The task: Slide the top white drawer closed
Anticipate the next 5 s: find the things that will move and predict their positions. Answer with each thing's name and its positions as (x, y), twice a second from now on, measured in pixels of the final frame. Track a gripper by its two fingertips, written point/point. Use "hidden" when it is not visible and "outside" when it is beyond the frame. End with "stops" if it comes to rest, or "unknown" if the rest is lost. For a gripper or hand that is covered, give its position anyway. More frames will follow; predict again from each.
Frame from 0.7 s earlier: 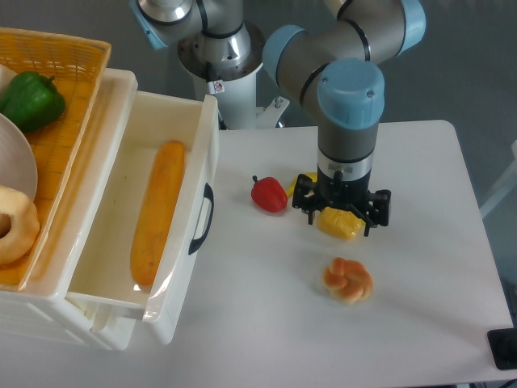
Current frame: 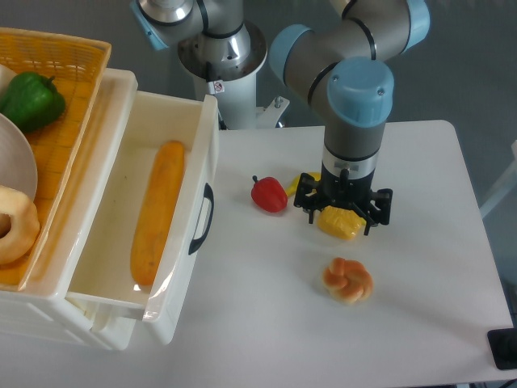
gripper: (366, 231)/(315, 220) (355, 230)/(306, 219) (356, 232)/(307, 230) (332, 245)/(284, 243) (307, 255)/(261, 250) (291, 259)/(246, 252) (278, 255)/(233, 248) (275, 255)/(230, 248) (272, 253)/(227, 246) (269, 253)/(223, 245) (263, 252)/(218, 244)

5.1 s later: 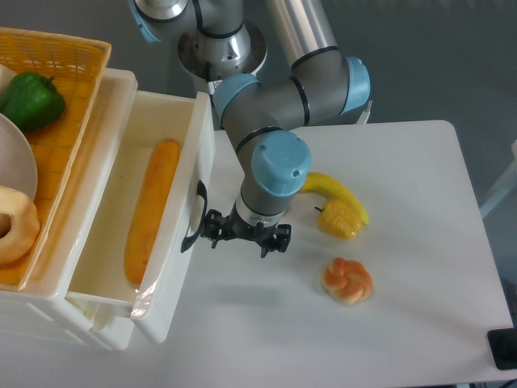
white drawer with black handle: (143, 210) (133, 208) (123, 206) (111, 205) (106, 204) (100, 203) (95, 201) (94, 201) (91, 201) stops
long orange baguette: (152, 211) (141, 209) (130, 208) (118, 205) (112, 204) (107, 204) hidden hidden hidden hidden hidden
gripper: (261, 252)/(216, 243) (252, 249)/(206, 240) (240, 248)/(194, 237) (230, 248)/(184, 236) (222, 249)/(176, 236) (219, 250)/(173, 236) (212, 250)/(166, 236) (212, 250)/(166, 235) (209, 250)/(163, 235) (206, 250)/(161, 234) (239, 254)/(191, 241)

